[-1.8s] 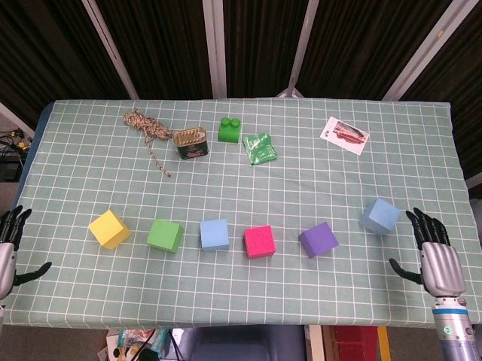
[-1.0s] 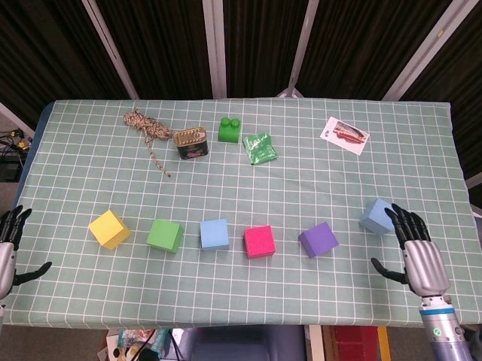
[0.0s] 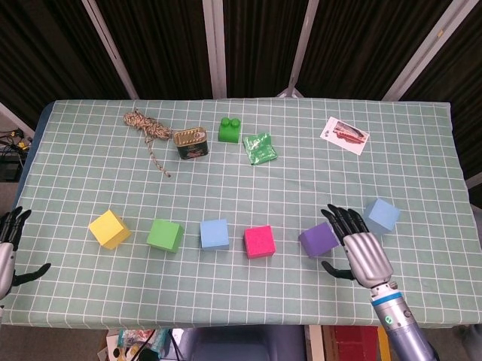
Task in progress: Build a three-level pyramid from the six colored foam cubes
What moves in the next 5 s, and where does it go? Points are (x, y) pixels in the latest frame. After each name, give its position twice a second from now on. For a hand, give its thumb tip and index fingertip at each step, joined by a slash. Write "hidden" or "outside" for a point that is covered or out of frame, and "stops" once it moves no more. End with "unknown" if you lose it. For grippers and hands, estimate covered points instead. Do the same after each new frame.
light blue foam cube: (215, 235) (215, 235) (215, 235) (215, 235) (215, 235) (217, 229) (219, 220) (217, 209) stops
left robot hand: (50, 265)/(30, 211) (84, 250)/(78, 194) (142, 243)/(146, 190) (184, 250)/(192, 198) (203, 249)/(211, 201) (209, 243)/(217, 200) (212, 232)/(221, 193) (210, 221)/(219, 182) (210, 222)/(219, 184) (206, 225)/(216, 182) (194, 220)/(202, 169)
right robot hand: (322, 262)/(322, 210) (331, 254)/(334, 201) (346, 240)/(356, 186) (347, 239)/(359, 185) (347, 240)/(361, 185) (346, 242)/(360, 186) stops

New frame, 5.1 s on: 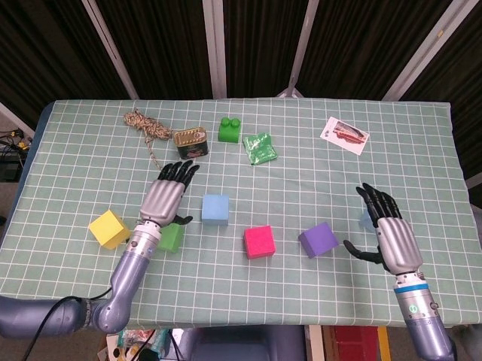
pink-red foam cube: (259, 242) (259, 242) (259, 242) (259, 242) (259, 242) (259, 242) (259, 242) (259, 242) (261, 246) (261, 242) (262, 226)
left robot hand: (191, 218)/(199, 166) (127, 220)/(120, 163) (63, 256)/(39, 201) (61, 261)/(38, 206) (59, 264)/(37, 210) (61, 264)/(39, 209) stops
right robot hand: (344, 241)/(357, 187) (341, 248)/(349, 195) (337, 254)/(342, 199) (302, 265)/(295, 212) (276, 266)/(261, 216) (265, 266)/(250, 217) (262, 263)/(249, 218) (262, 262)/(250, 223) (262, 261)/(252, 230) (260, 257)/(253, 227) (261, 240)/(255, 210)

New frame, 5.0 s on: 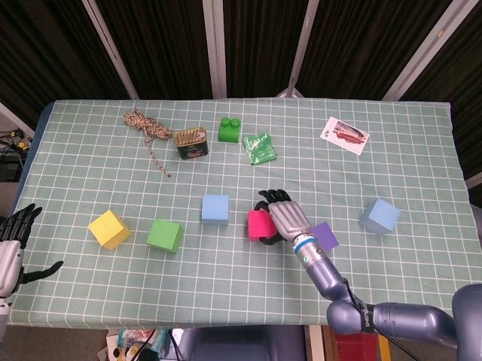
pink-red foam cube: (262, 225) (262, 211) (256, 208) (251, 210) (249, 212) (244, 211) (242, 211) (241, 211) stops
right robot hand: (261, 239)/(255, 209) (259, 224)/(256, 195) (253, 221)/(253, 192) (248, 223)/(247, 193) (246, 224)/(245, 195) (242, 223)/(240, 195) (239, 223)/(237, 195) (238, 223)/(236, 194) (237, 223)/(235, 195) (237, 222)/(235, 192) (238, 221)/(235, 184)

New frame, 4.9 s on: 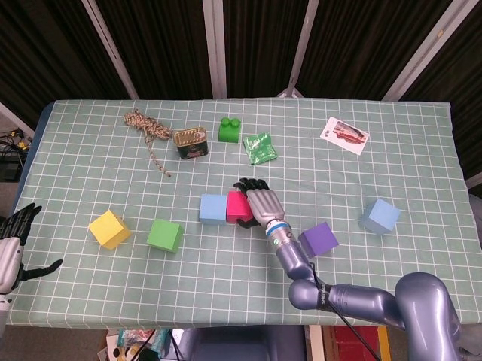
right robot hand: (238, 220)/(234, 185) (240, 221)/(236, 180) (239, 226)/(234, 189) (237, 227)/(232, 192) (239, 228)/(234, 189) (248, 229)/(244, 187) (251, 233)/(248, 191) (248, 240)/(244, 197) (239, 243)/(233, 199) (247, 239)/(241, 195) (273, 241)/(270, 195)

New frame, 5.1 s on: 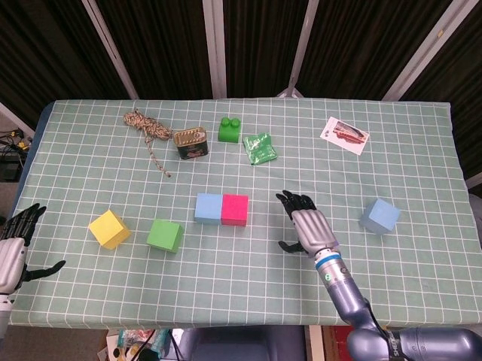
purple foam cube: (319, 240) (319, 240) (319, 240) (319, 240) (319, 242) (315, 242) (305, 232) (287, 221) (274, 212) (270, 211) (268, 211)
left robot hand: (64, 262)/(45, 207) (62, 259)/(42, 204) (59, 253)/(36, 199) (59, 253)/(35, 199) (58, 253)/(35, 200) (58, 253)/(35, 200) (58, 253)/(35, 200) (58, 252)/(34, 199) (59, 253)/(36, 199) stops
right robot hand: (279, 242)/(276, 195) (307, 252)/(298, 204) (325, 255)/(312, 210) (328, 258)/(315, 214) (326, 259)/(314, 223) (319, 256)/(311, 226) (308, 245)/(303, 216) (287, 233)/(286, 204) (274, 223)/(276, 194) (269, 223)/(271, 194) (268, 223)/(269, 195)

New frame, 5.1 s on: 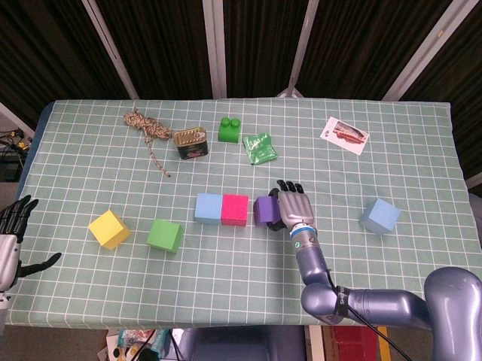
right robot hand: (267, 223)/(269, 196) (265, 223)/(267, 194) (264, 224)/(266, 196) (263, 223)/(266, 195) (261, 223)/(264, 195) (261, 223)/(264, 187) (261, 226)/(263, 187) (268, 227)/(270, 186) (280, 229)/(282, 191) (285, 237)/(284, 207) (282, 240)/(281, 211)

